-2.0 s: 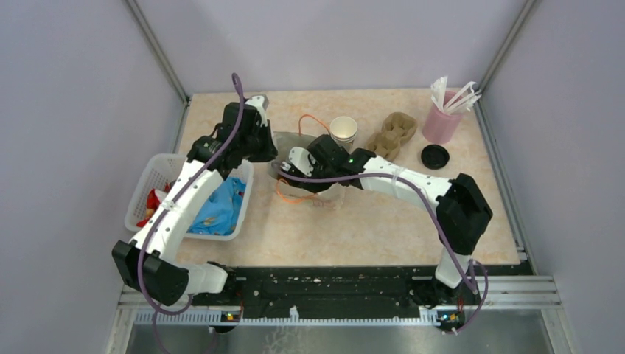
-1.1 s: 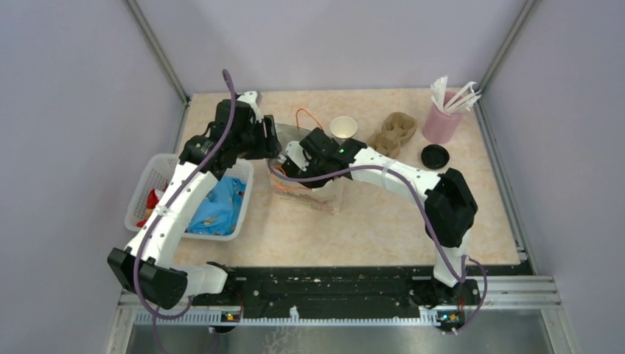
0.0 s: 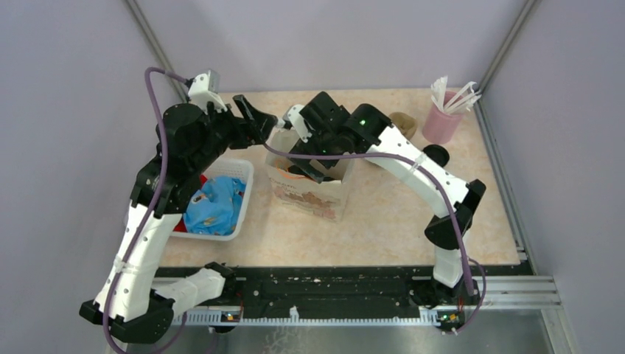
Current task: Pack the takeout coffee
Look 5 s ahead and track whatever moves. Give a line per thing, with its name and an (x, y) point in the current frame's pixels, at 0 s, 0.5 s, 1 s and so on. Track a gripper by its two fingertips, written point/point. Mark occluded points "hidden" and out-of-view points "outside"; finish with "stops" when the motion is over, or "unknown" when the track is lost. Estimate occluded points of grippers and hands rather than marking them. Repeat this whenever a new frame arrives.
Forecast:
white wrapped straw: (452, 104) hidden hidden hidden (452, 104) (452, 103) (451, 102) (450, 102) (452, 97) (470, 40) (353, 93)
robot's left gripper: (249, 120)/(274, 117) (245, 129)/(271, 129) (244, 129)/(273, 136) (254, 109)/(283, 118) (256, 107)/(286, 114) (260, 102)/(289, 107) (259, 96)/(287, 101) (258, 96)/(286, 100) (255, 97)/(284, 100) (233, 103)/(264, 109) (234, 113)/(264, 119)
robot's right gripper: (312, 174)/(331, 148) (361, 104)/(386, 95) (388, 81)/(420, 84) (434, 84)/(457, 95) (471, 82)/(479, 88) (467, 77)/(479, 85) (463, 81)/(468, 85) (465, 76)/(468, 78) (467, 70)/(467, 70) (467, 8)/(467, 8) (367, 40)/(367, 40)

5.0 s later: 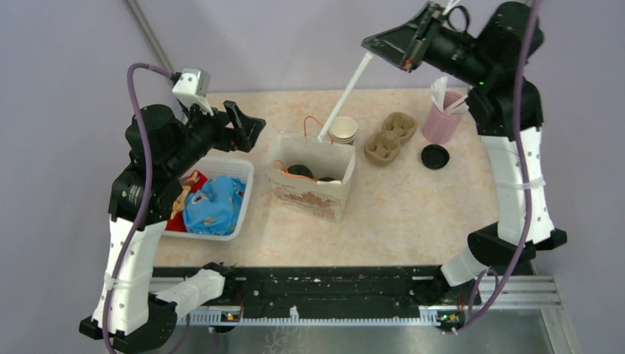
white wrapped straw: (345, 97) (325, 108) (322, 112) (314, 137) (315, 169) (315, 179) stops
white wrapped straw: (440, 102) hidden hidden (440, 102) (440, 102) hidden hidden hidden (439, 106) (442, 104) (396, 110)
robot's right gripper: (362, 42)/(362, 42) (319, 65)/(319, 65) (315, 70)/(315, 70) (301, 99)/(301, 99) (304, 124)/(306, 123) (336, 92)/(353, 90) (426, 102)/(439, 105) (428, 107)/(441, 106) (430, 100)/(433, 100) (434, 97)/(434, 97) (457, 57)/(457, 57)

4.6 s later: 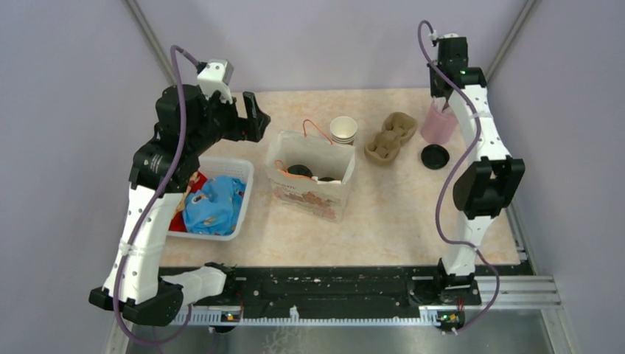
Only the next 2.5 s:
white wrapped straw: (443, 103) (379, 112) (314, 122) (307, 151) (308, 171) (312, 172)
robot's left gripper: (237, 111)/(269, 117) (229, 118)/(260, 126) (228, 123)/(258, 133) (227, 128)/(257, 137) (226, 128)/(257, 137) (227, 125)/(257, 132)
robot's right gripper: (440, 91)/(440, 91) (442, 52)/(442, 52) (354, 87)/(354, 87) (325, 124)/(325, 124) (301, 160)/(308, 155) (352, 130)/(386, 118)

